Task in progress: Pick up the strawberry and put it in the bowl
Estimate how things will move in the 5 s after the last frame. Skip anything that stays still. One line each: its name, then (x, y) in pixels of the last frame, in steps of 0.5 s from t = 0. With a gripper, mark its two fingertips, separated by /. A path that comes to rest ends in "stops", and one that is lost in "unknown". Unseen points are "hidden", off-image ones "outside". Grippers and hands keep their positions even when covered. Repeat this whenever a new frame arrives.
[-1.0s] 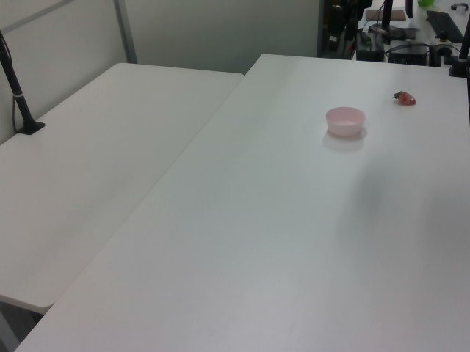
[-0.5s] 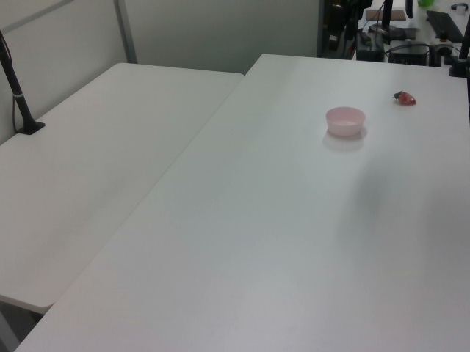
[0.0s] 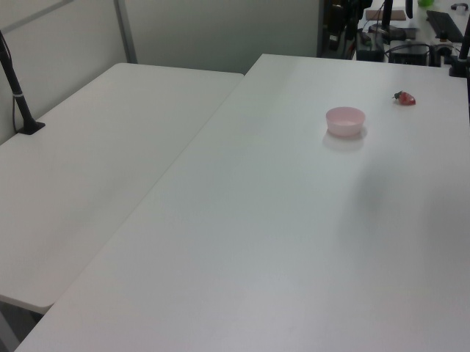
red strawberry: (405, 98) (405, 98) (405, 98) (405, 98) (405, 98) (404, 99) (399, 101) (357, 84) (342, 100) (347, 122) (344, 122)
gripper: (348, 41)/(334, 51) (376, 34)/(376, 48) (405, 29)/(403, 44) (417, 62)/(419, 78) (411, 88)/(411, 103) (408, 100)/(406, 108) (401, 103)/(400, 109) (358, 88)/(356, 92) (345, 105)/(343, 109) (346, 103)/(339, 111) (361, 55)/(353, 58)

